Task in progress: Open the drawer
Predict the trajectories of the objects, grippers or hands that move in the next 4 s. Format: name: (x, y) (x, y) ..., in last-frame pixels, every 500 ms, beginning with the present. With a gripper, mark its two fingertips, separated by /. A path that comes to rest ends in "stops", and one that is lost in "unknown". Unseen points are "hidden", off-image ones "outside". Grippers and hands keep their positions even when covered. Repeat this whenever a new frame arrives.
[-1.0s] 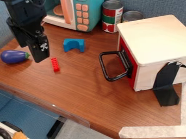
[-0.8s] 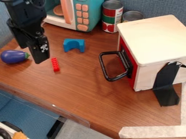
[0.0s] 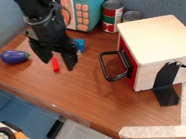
wooden drawer with red front: (150, 59) (150, 59) (150, 59) (150, 59) (150, 59) (147, 59) (136, 61) (111, 64) (103, 66)
black robot gripper: (46, 63)/(71, 70) (65, 60)/(90, 61) (76, 60)/(101, 58) (83, 67)/(105, 64) (90, 73)/(110, 70) (94, 78)/(110, 76) (86, 78)/(92, 77) (61, 82)/(67, 81) (53, 86)/(59, 85)

